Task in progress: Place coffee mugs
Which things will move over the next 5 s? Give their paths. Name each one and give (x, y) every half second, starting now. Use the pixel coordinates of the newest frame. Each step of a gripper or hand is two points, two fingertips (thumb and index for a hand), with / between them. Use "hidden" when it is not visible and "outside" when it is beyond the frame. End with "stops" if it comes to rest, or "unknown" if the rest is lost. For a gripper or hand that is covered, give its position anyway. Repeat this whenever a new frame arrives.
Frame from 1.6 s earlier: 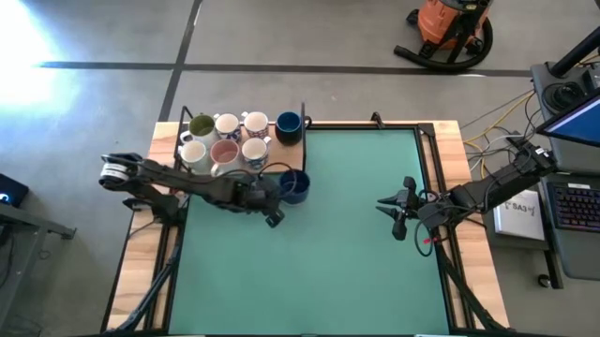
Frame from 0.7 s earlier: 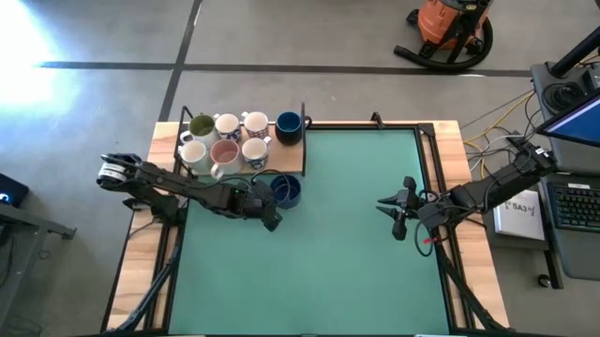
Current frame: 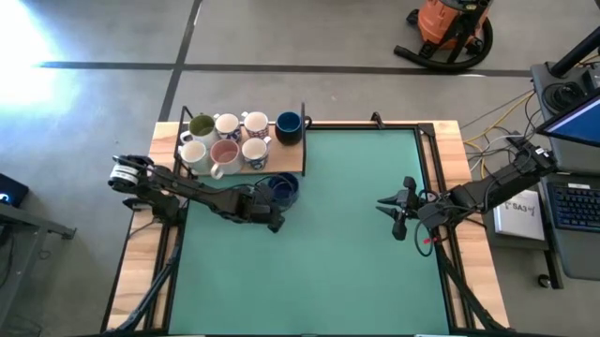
dark blue mug: (283, 191) (284, 186) (284, 180) (284, 173) (284, 166) (285, 161) (286, 157) stops
robot's left gripper: (270, 205)/(271, 206) (273, 198)/(275, 199) (273, 190)/(275, 191) (273, 183)/(275, 184) (274, 178)/(276, 179) (276, 173)/(278, 174) (277, 168)/(279, 169) (279, 168)/(281, 169) (277, 167)/(281, 169) (274, 165)/(277, 168) (273, 171)/(277, 174)

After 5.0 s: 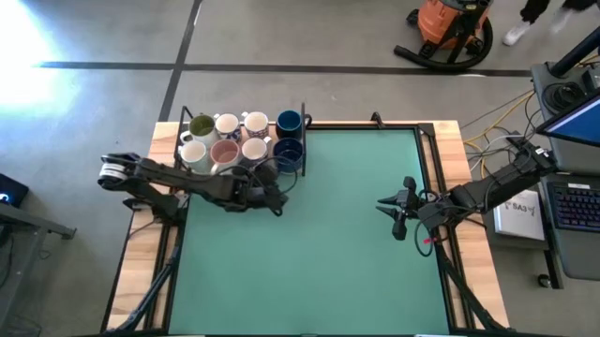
human hand: outside outside outside (351, 23)/(352, 33) (239, 48)/(242, 57) (148, 85)/(155, 91) (102, 150)/(108, 155) (76, 213)/(74, 220) (54, 263)/(47, 272) outside outside
robot's left gripper: (273, 171)/(277, 174) (275, 183)/(277, 187) (264, 186)/(266, 190) (255, 187)/(257, 190) (249, 185)/(251, 189) (242, 182)/(244, 186) stops

